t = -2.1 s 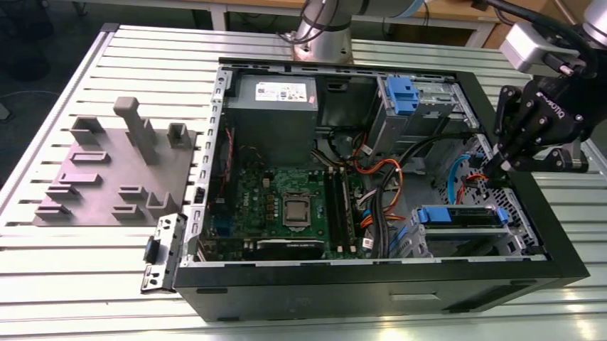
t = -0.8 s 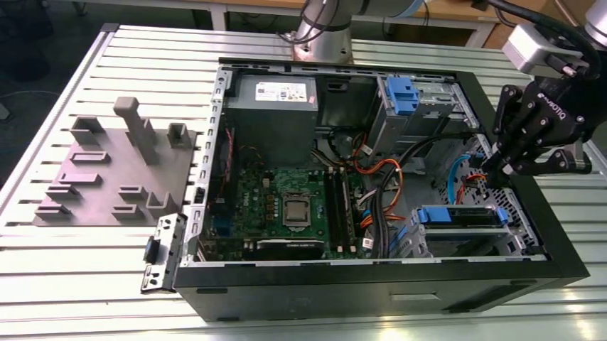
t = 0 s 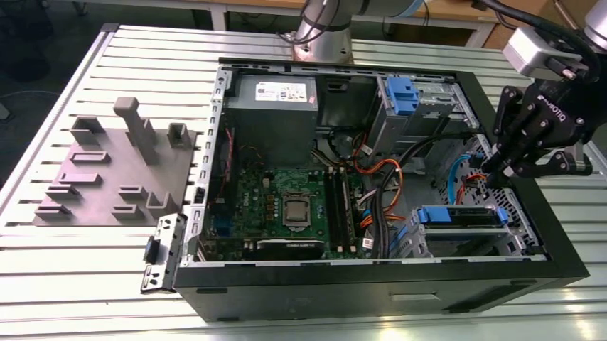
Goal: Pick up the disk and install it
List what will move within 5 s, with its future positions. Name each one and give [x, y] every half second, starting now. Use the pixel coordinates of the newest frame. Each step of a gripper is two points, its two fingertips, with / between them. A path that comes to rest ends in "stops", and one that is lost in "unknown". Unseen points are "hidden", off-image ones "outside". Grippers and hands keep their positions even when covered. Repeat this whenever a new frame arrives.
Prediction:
gripper: [490, 173]/[495, 182] [489, 174]/[494, 183] [487, 173]/[494, 186] [487, 177]/[491, 185] [487, 180]/[490, 184] [485, 180]/[487, 184] [484, 179]/[486, 184] [484, 183]/[486, 187] [485, 187]/[487, 191] [484, 188]/[486, 192] [480, 191]/[482, 195]

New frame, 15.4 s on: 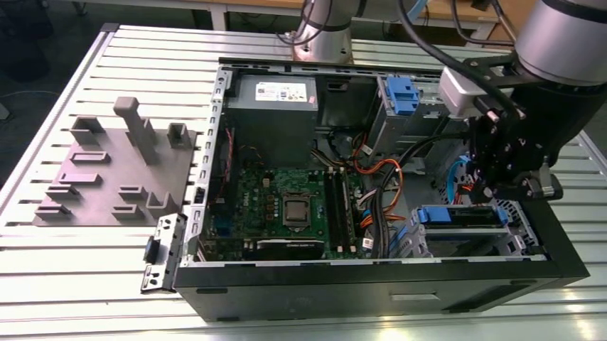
gripper: [479, 200]/[479, 201] [481, 196]/[482, 196] [480, 195]/[480, 195] [474, 194]/[474, 195] [474, 193]/[474, 193] [473, 193]/[474, 193] [473, 193]/[473, 193] [475, 191]/[475, 191] [475, 187]/[476, 187] [474, 181]/[474, 181] [474, 180]/[474, 180]

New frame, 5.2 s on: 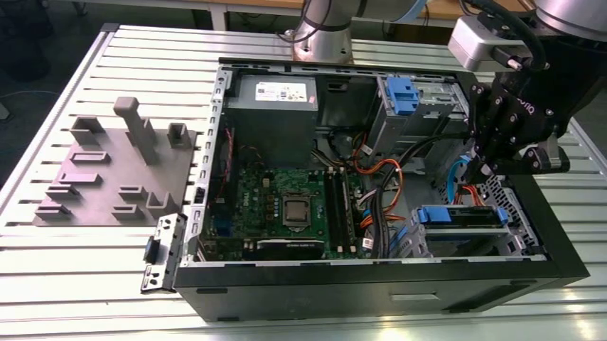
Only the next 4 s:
gripper: [474, 180]/[474, 180] [474, 180]/[474, 180] [474, 178]/[474, 178] [475, 175]/[476, 176] [475, 173]/[475, 173] [472, 168]/[473, 168] [470, 164]/[470, 164] [470, 160]/[470, 160] [470, 158]/[470, 159]

